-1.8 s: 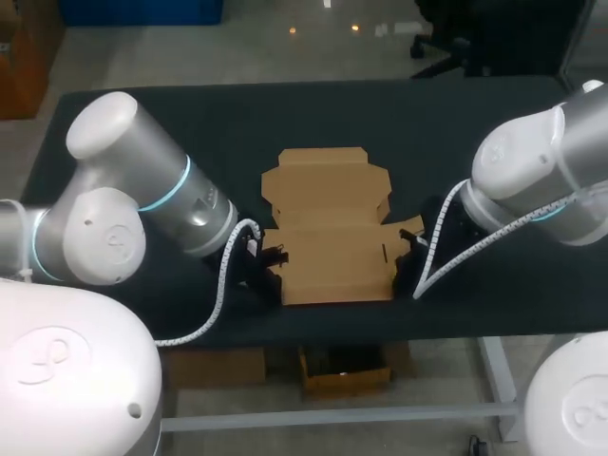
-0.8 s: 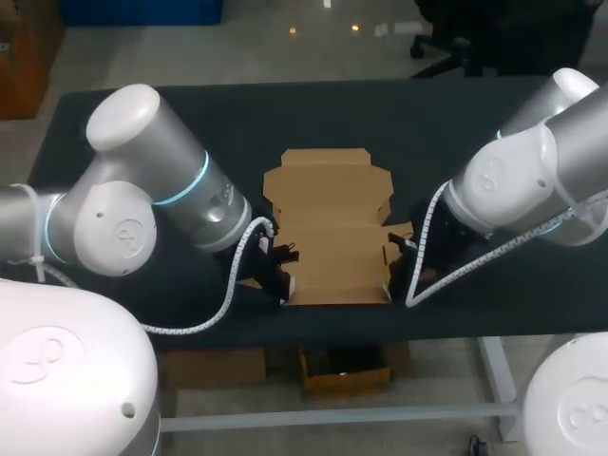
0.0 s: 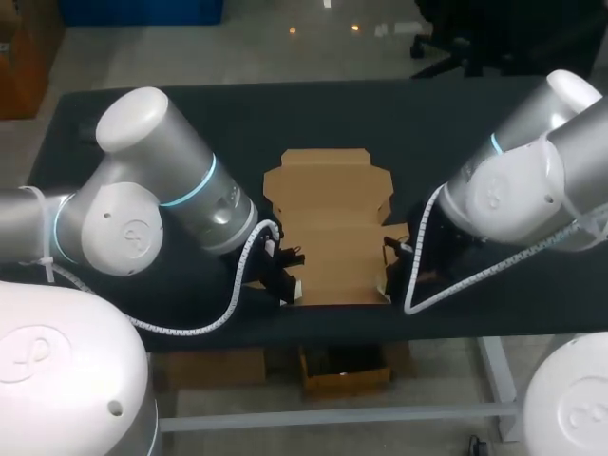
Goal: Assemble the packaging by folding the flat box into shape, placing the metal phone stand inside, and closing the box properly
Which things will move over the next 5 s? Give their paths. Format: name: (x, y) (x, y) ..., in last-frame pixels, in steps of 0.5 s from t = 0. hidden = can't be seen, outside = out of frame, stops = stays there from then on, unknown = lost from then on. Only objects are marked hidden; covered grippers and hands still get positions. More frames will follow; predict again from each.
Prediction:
robot's left gripper: (289, 293) (290, 296) (292, 297) (292, 299) (284, 290) (266, 275) (246, 262) (229, 249) (220, 232) (214, 211) (215, 201)
robot's right gripper: (393, 288) (389, 293) (386, 298) (384, 299) (397, 291) (419, 276) (438, 267) (454, 247) (460, 228) (460, 210) (457, 202)

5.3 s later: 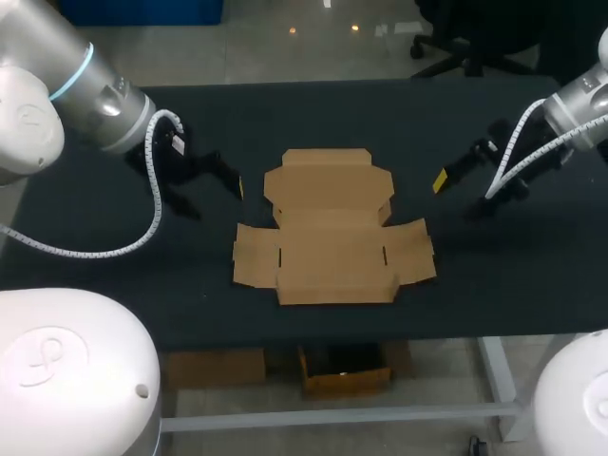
robot's left gripper: (215, 201) (215, 201) (208, 202) (215, 181) (214, 170) (209, 158) (210, 153) (212, 144) (211, 139) stops
robot's right gripper: (457, 202) (457, 202) (458, 200) (455, 187) (449, 176) (440, 169) (438, 169) (432, 163) (421, 164) (415, 172) (410, 178)

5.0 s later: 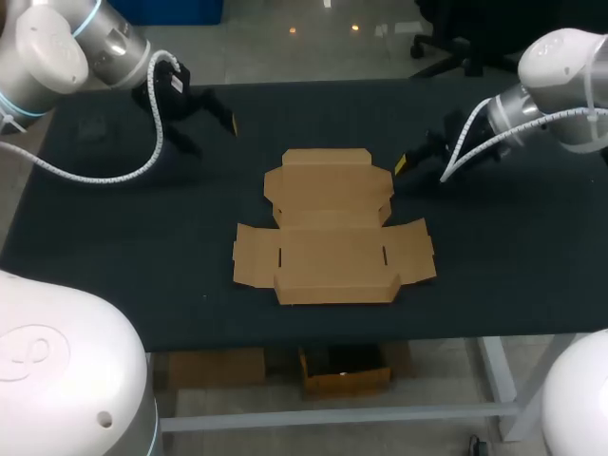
brown cardboard box: (332, 235) (332, 235) (332, 235) (332, 233) (333, 227) (334, 221) (334, 215) (334, 208) (335, 199) (330, 188) (329, 179)
robot's left gripper: (213, 138) (212, 140) (208, 140) (205, 141) (202, 142) (203, 145) (208, 142) (208, 141) (213, 131) (232, 127) (245, 122)
robot's right gripper: (410, 178) (406, 181) (397, 180) (391, 181) (384, 180) (388, 173) (395, 156) (396, 156) (396, 141) (393, 130) (393, 124)

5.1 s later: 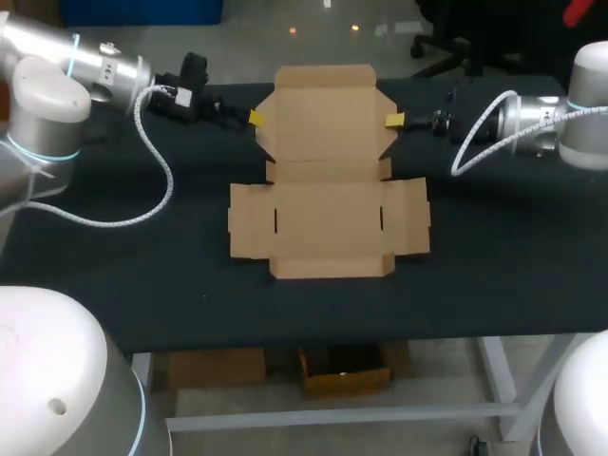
brown cardboard box: (329, 178) (330, 172) (327, 170) (324, 168) (322, 165) (321, 163) (321, 162) (321, 162) (321, 159) (320, 154) (321, 148)
robot's left gripper: (248, 121) (250, 120) (260, 122) (275, 124) (281, 122) (288, 118) (290, 118) (291, 117) (292, 118) (291, 112) (291, 105)
robot's right gripper: (393, 123) (396, 119) (392, 115) (391, 113) (388, 111) (388, 110) (387, 110) (387, 110) (387, 110) (401, 110) (422, 122)

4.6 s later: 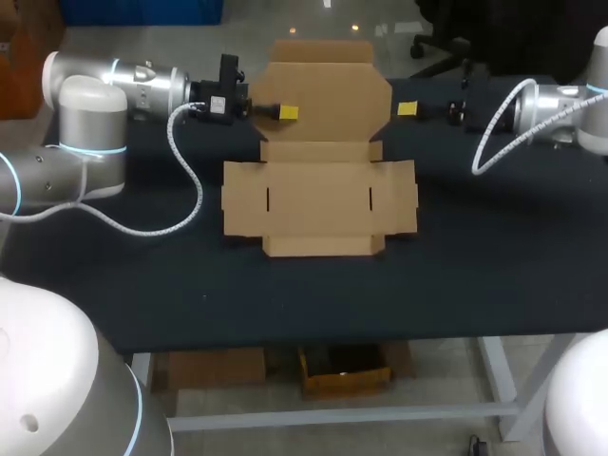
brown cardboard box: (320, 153) (321, 146) (325, 142) (326, 141) (326, 141) (327, 138) (330, 133) (334, 132) (334, 133) (334, 136) (333, 141)
robot's left gripper: (290, 110) (291, 104) (296, 100) (297, 97) (297, 97) (296, 96) (300, 90) (303, 90) (304, 91) (303, 98) (303, 103)
robot's right gripper: (406, 111) (426, 126) (445, 148) (448, 158) (446, 159) (452, 169) (452, 193) (428, 205) (402, 221) (385, 229) (371, 237)

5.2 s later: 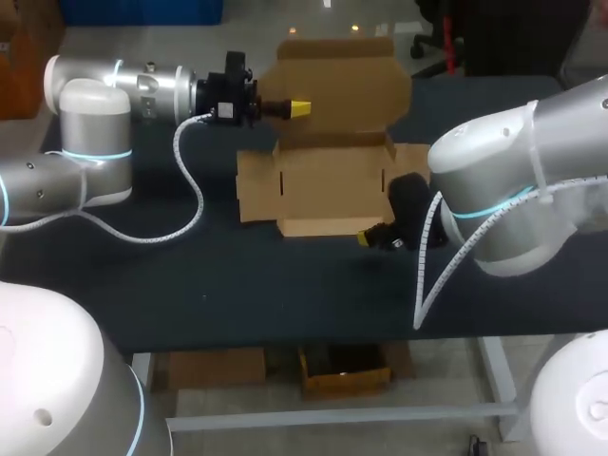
robot's right gripper: (367, 236) (360, 238) (350, 236) (336, 236) (335, 230) stops

